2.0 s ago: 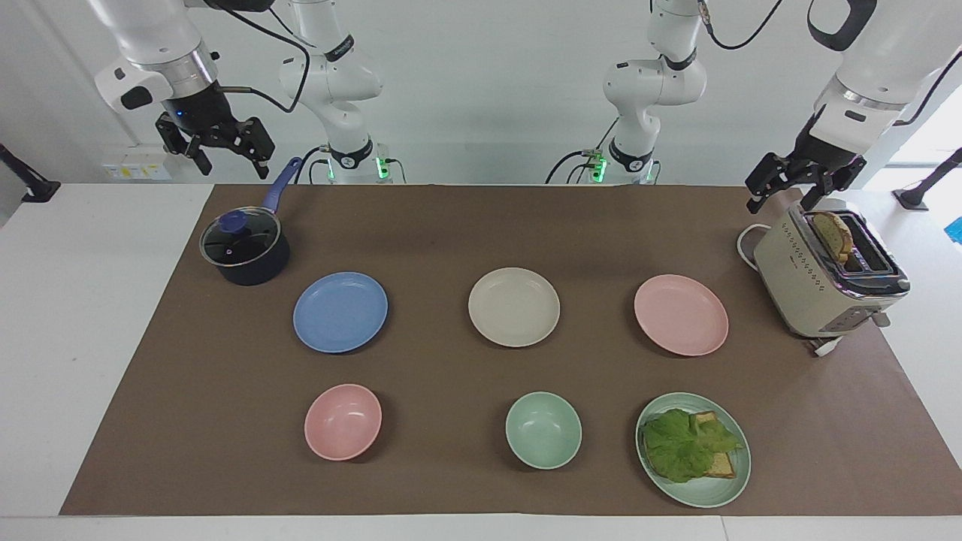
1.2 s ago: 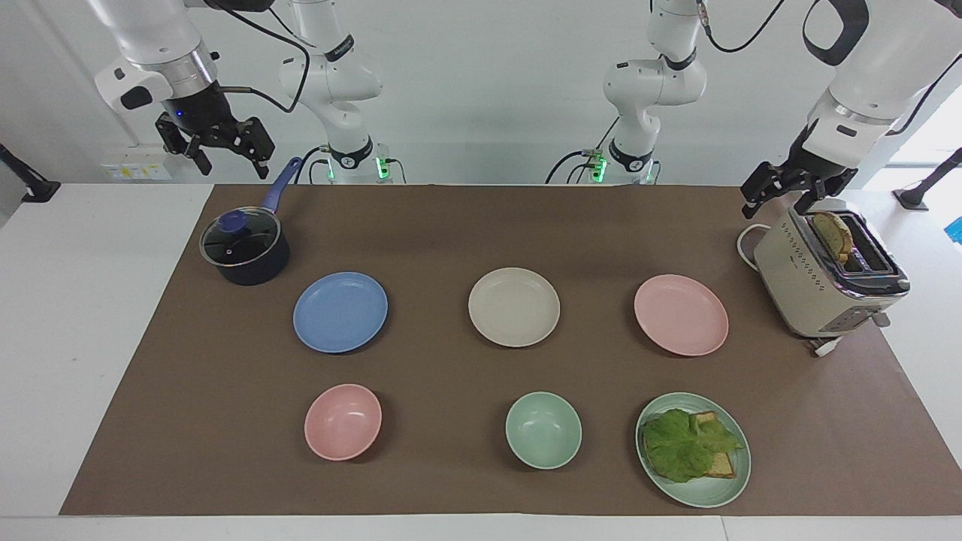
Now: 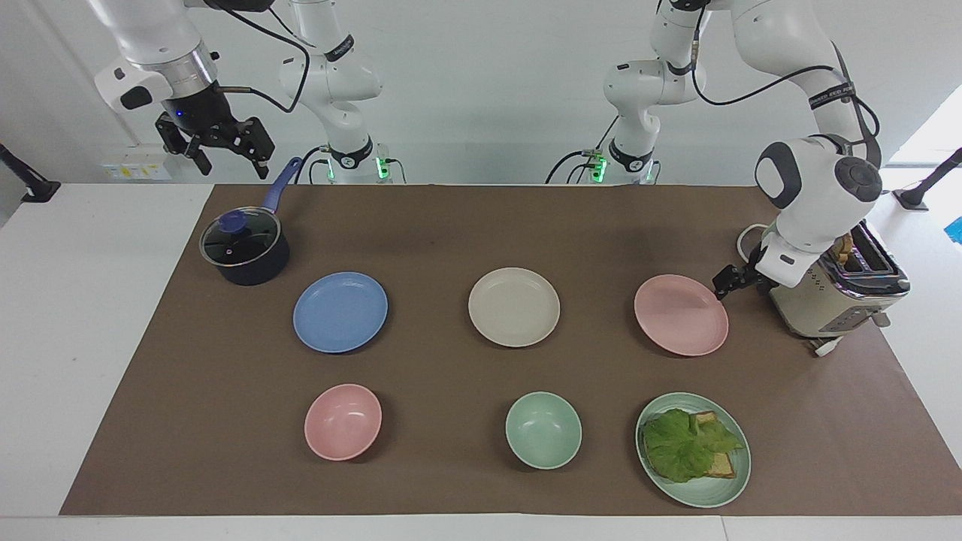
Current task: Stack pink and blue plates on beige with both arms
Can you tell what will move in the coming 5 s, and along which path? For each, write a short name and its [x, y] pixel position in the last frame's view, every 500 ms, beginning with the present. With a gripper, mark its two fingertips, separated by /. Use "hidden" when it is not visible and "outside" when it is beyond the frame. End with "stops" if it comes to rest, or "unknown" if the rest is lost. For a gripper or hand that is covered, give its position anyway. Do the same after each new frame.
pink plate: [681, 314] [681, 314] [681, 314] [678, 311] [671, 299] [600, 283] [538, 280] [520, 289] [513, 298] stops
robot's left gripper: [720, 296]/[759, 291] [703, 306]/[740, 302] [708, 307]/[728, 304] [717, 305]/[719, 305] [714, 289]/[716, 289] [644, 274]/[645, 274] [584, 271]/[585, 271] [563, 285]/[565, 285] [551, 287]/[560, 287] [552, 292]/[589, 290] [654, 308]/[694, 304]
robot's right gripper: [209, 170]/[262, 174] [209, 170]/[262, 174] [209, 171]/[262, 174] [209, 171]/[262, 174] [209, 171]/[262, 174] [202, 170]/[255, 175] [203, 174]/[256, 179] [204, 174]/[256, 179] [204, 174]/[256, 179] [206, 178]/[258, 183] [223, 220]/[272, 224]

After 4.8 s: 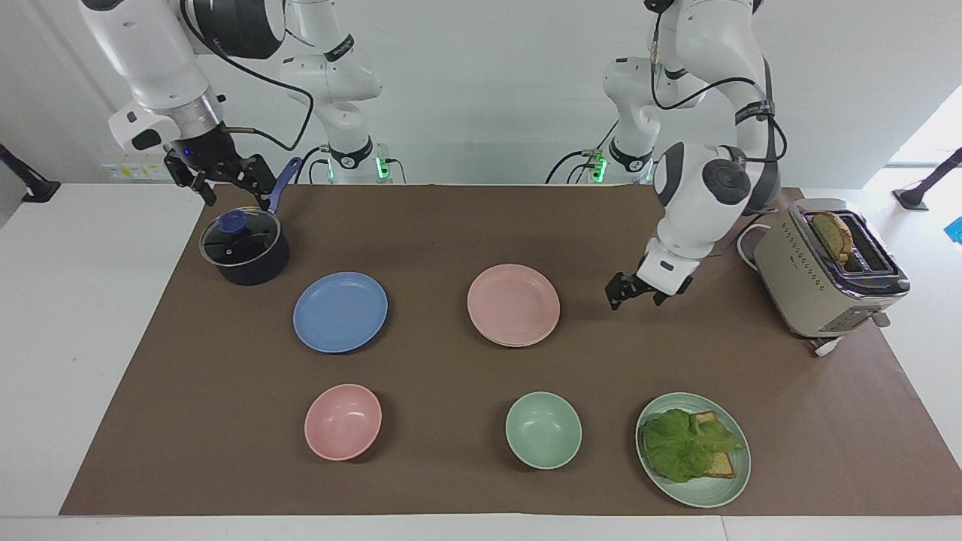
blue plate: [340, 311] [340, 311] [340, 311] [340, 311] [339, 311] [336, 309] [347, 291] [395, 266] [474, 280] [500, 291] [509, 293]
robot's left gripper: [614, 306]/[654, 302] [701, 295]/[744, 291] [725, 252]/[773, 248] [745, 223]/[795, 220] stops
robot's right gripper: [214, 201]/[264, 206] [237, 253]/[282, 258] [254, 293]/[294, 298] [272, 314]/[311, 315] [281, 317]/[309, 317] [293, 317]/[296, 317] [285, 282]/[287, 282] [344, 270]/[346, 270] [423, 282]/[425, 282] [454, 292]/[456, 292] [464, 295]/[466, 295]

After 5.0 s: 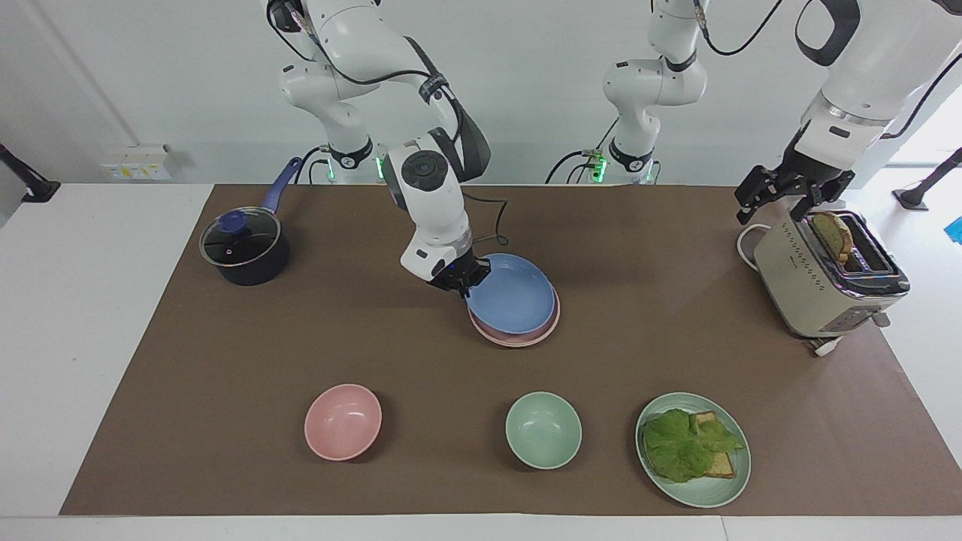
robot's right gripper: [463, 295]/[465, 295] [463, 297]/[465, 297] [458, 303]/[470, 301] [415, 307]/[458, 302] [342, 283]/[391, 284] [275, 232]/[327, 238] [233, 194]/[285, 203] [208, 179]/[260, 187] [214, 183]/[266, 189] [210, 165]/[264, 170] [209, 166]/[263, 171]

